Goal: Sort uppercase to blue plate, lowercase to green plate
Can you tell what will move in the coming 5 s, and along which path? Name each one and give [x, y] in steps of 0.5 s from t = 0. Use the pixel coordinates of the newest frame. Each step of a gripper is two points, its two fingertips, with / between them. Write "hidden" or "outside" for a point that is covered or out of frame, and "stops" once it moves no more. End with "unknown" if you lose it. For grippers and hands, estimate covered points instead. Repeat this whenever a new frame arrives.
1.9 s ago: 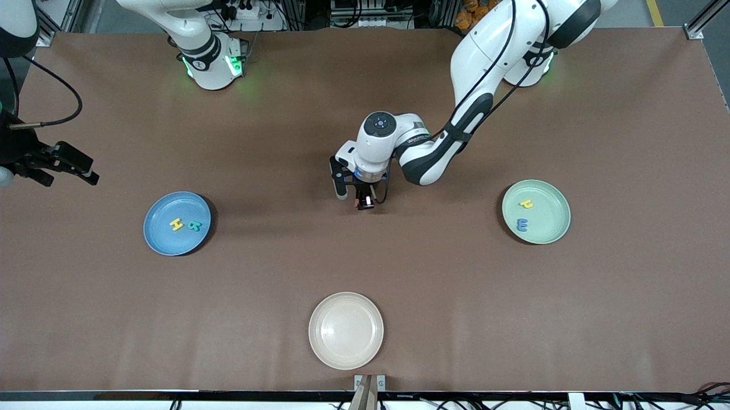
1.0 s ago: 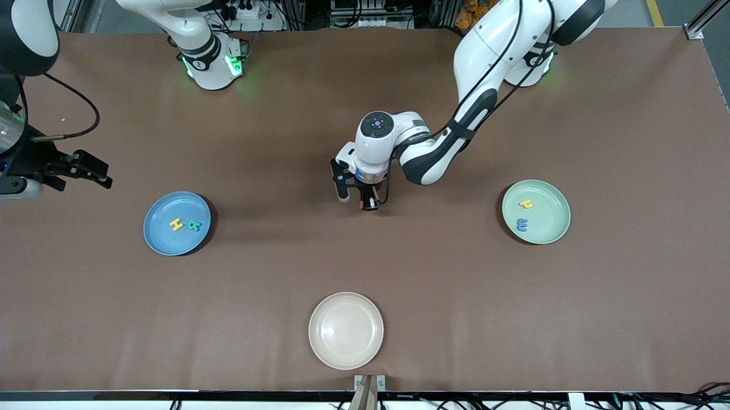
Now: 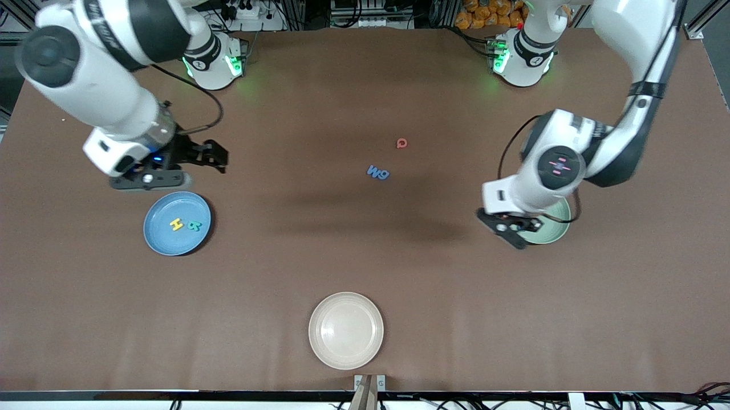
small red letter: hidden [550, 219] [542, 219] [533, 220] stops
robot's left gripper: [498, 215]/[507, 222] [545, 215]/[555, 220] [539, 215]/[547, 220] [535, 213]/[551, 222] [537, 216]/[559, 227] [545, 218]/[569, 229] [550, 217]/[575, 229] [550, 217]/[575, 229] [550, 217]/[574, 228] [548, 218]/[571, 228] [546, 217]/[568, 225]
robot's right gripper: [179, 171]/[220, 169] [244, 172]/[282, 160] [285, 187]/[313, 164] [319, 179]/[339, 157] [350, 178]/[367, 159] [363, 175]/[376, 157] [367, 177]/[378, 160] [365, 177]/[374, 163] [368, 174]/[376, 161] [371, 172]/[376, 164] [360, 175]/[366, 166]

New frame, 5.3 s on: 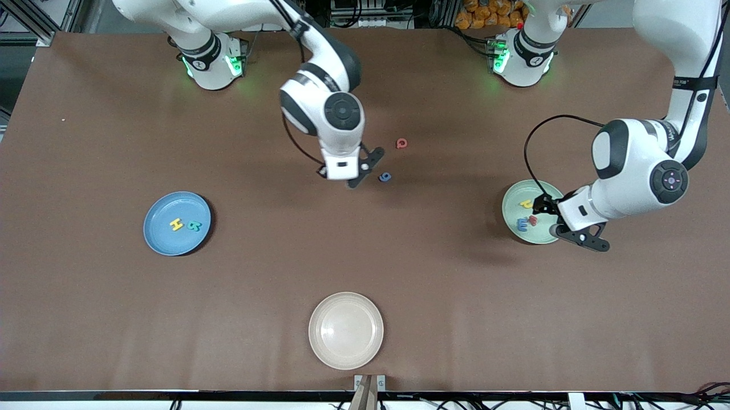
robot's left gripper: [535, 212]/[557, 221] [486, 195]/[507, 208] [421, 165]/[441, 178] [397, 154]/[417, 165] [385, 157]/[404, 167] [380, 165]/[398, 175] [379, 166]/[397, 177] [382, 167]/[397, 178] [381, 167]/[394, 177] stops
robot's right gripper: [331, 169]/[339, 161] [230, 181]/[241, 175] [167, 191]/[178, 187] [162, 200]/[174, 197] [147, 209]/[175, 201] [103, 211]/[142, 201] [72, 193]/[115, 182] [60, 184]/[104, 176] [63, 180]/[106, 175] [74, 183]/[114, 177] [80, 189]/[119, 183]

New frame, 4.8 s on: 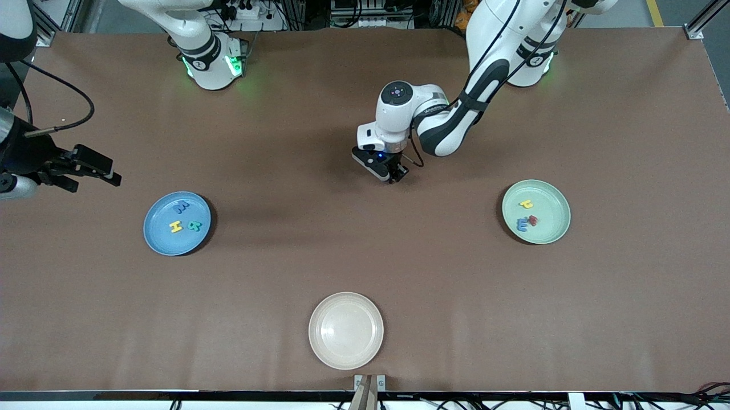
robot's left gripper: [378, 172]/[390, 181] [379, 173]/[391, 182] [380, 174]/[389, 181] [380, 174]/[387, 180] [382, 177]/[388, 181] [406, 191]/[413, 195] [468, 197]/[476, 201] [511, 199]/[520, 203] [524, 202]/[533, 206] [536, 204]/[552, 211] [539, 206]/[571, 219]
robot's right gripper: [79, 187]/[118, 182] [85, 191]/[125, 184] [86, 192]/[125, 185] [74, 191]/[117, 186] [73, 193]/[116, 188] [74, 193]/[117, 189] [75, 193]/[118, 189] [74, 192]/[117, 187] [75, 192]/[118, 187] [82, 194]/[126, 188] [95, 194]/[139, 186]

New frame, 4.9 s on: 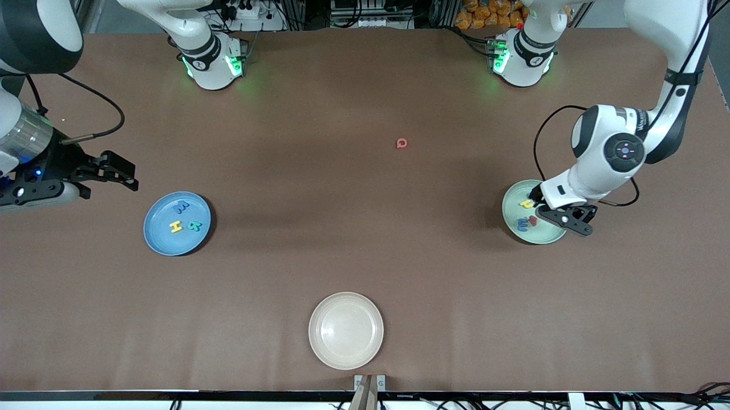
robot's left gripper: [537, 206]/[568, 220] [578, 204]/[617, 215] [618, 186]/[664, 187] [628, 179]/[676, 178] [646, 177]/[695, 174] [639, 177]/[688, 175] [614, 174]/[663, 175] [595, 174]/[643, 177] [607, 177]/[656, 178] [610, 177]/[658, 179] [619, 171]/[670, 172]
robot's right gripper: [91, 194]/[135, 187] [143, 187]/[186, 183] [236, 170]/[276, 169] [328, 149]/[364, 148] [377, 137]/[409, 139] [386, 140]/[413, 142] [392, 142]/[415, 143] [392, 144]/[412, 145] [398, 146]/[408, 146] [394, 149]/[404, 150] [350, 177]/[362, 178]

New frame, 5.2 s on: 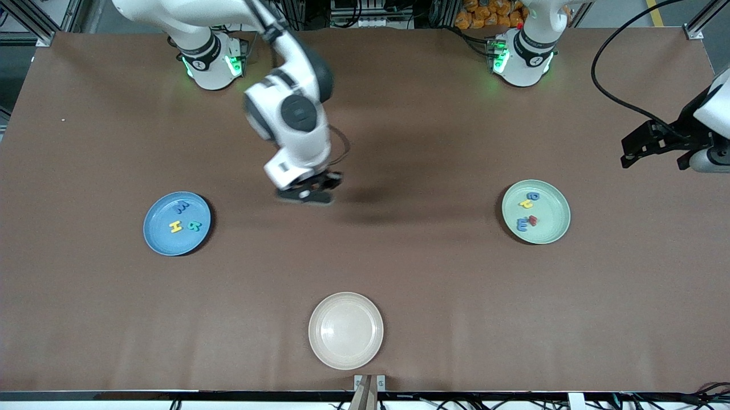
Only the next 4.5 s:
robot's right gripper: [307, 189]/[319, 191] [197, 219]/[210, 221] [157, 220]/[168, 221] [154, 220]/[178, 222] [124, 211]/[158, 213] [80, 190]/[121, 193] [55, 177]/[97, 179] [49, 169]/[93, 170] [63, 163]/[107, 163] [63, 161]/[108, 159]

